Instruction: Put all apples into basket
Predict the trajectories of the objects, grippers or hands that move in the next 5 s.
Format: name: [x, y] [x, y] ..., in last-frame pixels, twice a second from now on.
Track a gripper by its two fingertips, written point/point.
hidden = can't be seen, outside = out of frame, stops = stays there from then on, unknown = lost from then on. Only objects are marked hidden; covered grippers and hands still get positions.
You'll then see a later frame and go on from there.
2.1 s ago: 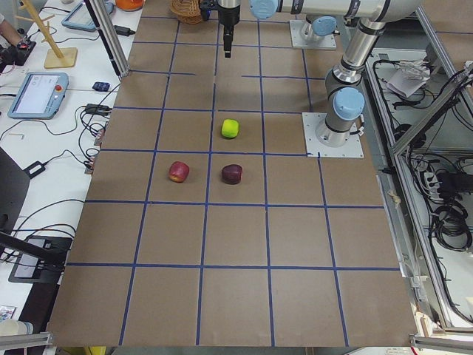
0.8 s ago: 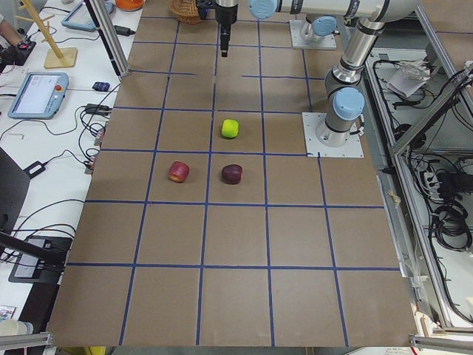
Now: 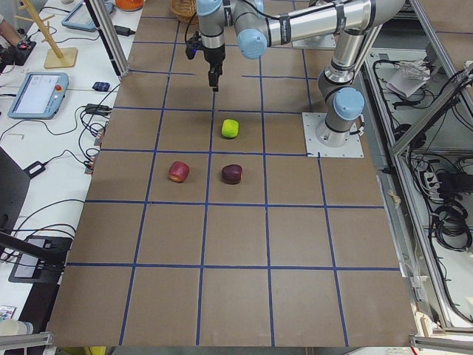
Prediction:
green apple: [230, 129] [230, 129] [229, 128] [228, 128] [226, 120] [222, 99] [217, 77] [215, 67] [215, 68] [215, 68] hidden
robot's left gripper: [216, 89]/[219, 74] [217, 123]/[219, 107] [225, 134]/[227, 119] [230, 137]/[233, 122] [222, 132]/[223, 118] [212, 98]/[208, 85] [217, 75]/[213, 63] [217, 73]/[214, 59] [207, 73]/[204, 59] [207, 112]/[210, 95] [214, 158]/[223, 140]
robot's right gripper: outside outside outside outside outside outside outside outside [224, 2]/outside [218, 23]/[222, 15] [213, 51]/[217, 42]

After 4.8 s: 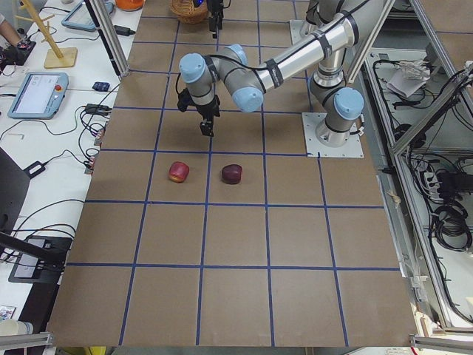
green apple: hidden [215, 68] [215, 68] [215, 67] [213, 61] [204, 28] [198, 7] hidden hidden hidden hidden
dark purple apple: [232, 174] [232, 174] [232, 174] [226, 162] [213, 135] [207, 96] [206, 71] [211, 71] [217, 70] stops
robot's left gripper: [212, 138]/[218, 119] [219, 176]/[229, 159] [229, 181]/[237, 164] [229, 180]/[236, 166] [213, 146]/[218, 132] [205, 102]/[204, 88] [211, 74]/[210, 62] [217, 76]/[217, 63] [203, 71]/[201, 56] [185, 106]/[183, 89] [165, 154]/[174, 137]
robot's right gripper: [214, 41]/[219, 32] [213, 61]/[217, 51] [213, 70]/[216, 60] [214, 75]/[218, 65] [213, 74]/[215, 65] [201, 44]/[205, 36] [195, 8]/outside outside outside outside outside

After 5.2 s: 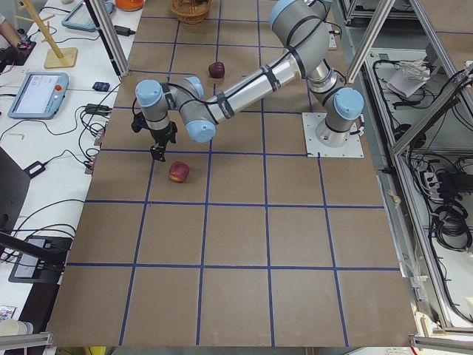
red-yellow apple: [179, 172] [180, 168] [181, 164] [186, 127] [189, 106] [193, 91] [197, 77] [204, 74] [211, 71] [216, 70] [217, 70]
robot's left gripper: [164, 168]/[174, 151] [176, 180]/[185, 163] [181, 174]/[188, 161] [187, 139]/[191, 125] [196, 109]/[194, 97] [204, 91]/[201, 80] [201, 81]/[197, 71] [205, 74]/[202, 64] [215, 73]/[213, 64] [218, 72]/[215, 60] [218, 63]/[216, 49]
robot's right gripper: outside outside [200, 26]/[200, 17] [212, 58]/[213, 48] [214, 70]/[215, 61] [216, 76]/[217, 67] [216, 77]/[217, 69] [207, 56]/[209, 48] [195, 16]/[199, 9] outside [193, 4]/outside

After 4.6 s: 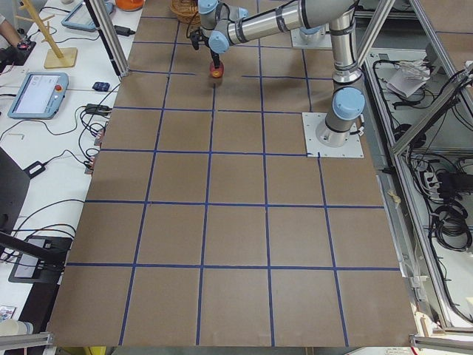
red-yellow apple: [217, 70] [217, 70] [217, 70] [217, 70] [217, 70] [217, 70] [217, 70] [217, 70] [212, 55] [204, 33] [196, 11]
robot's left gripper: [217, 70]/[214, 57] [222, 62]/[221, 48] [232, 51]/[233, 37] [230, 50]/[231, 35] [224, 50]/[225, 35] stops
robot's right gripper: [192, 0]/outside [193, 5]/outside outside [196, 6]/outside [206, 38]/[207, 30] [212, 61]/[213, 51] [213, 67]/[215, 59] [211, 75]/[213, 66] [212, 75]/[214, 69] [200, 47]/[203, 41] [187, 13]/[192, 7]

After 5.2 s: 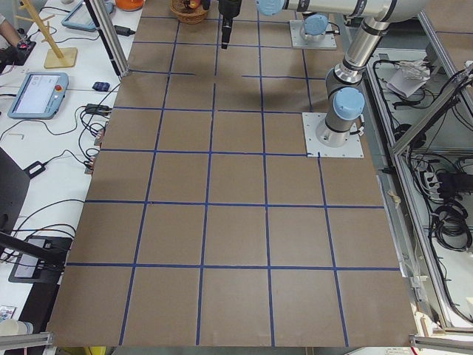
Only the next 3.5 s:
robot's right gripper: [187, 5]/outside [186, 5]/outside [185, 6]/outside outside outside outside outside outside

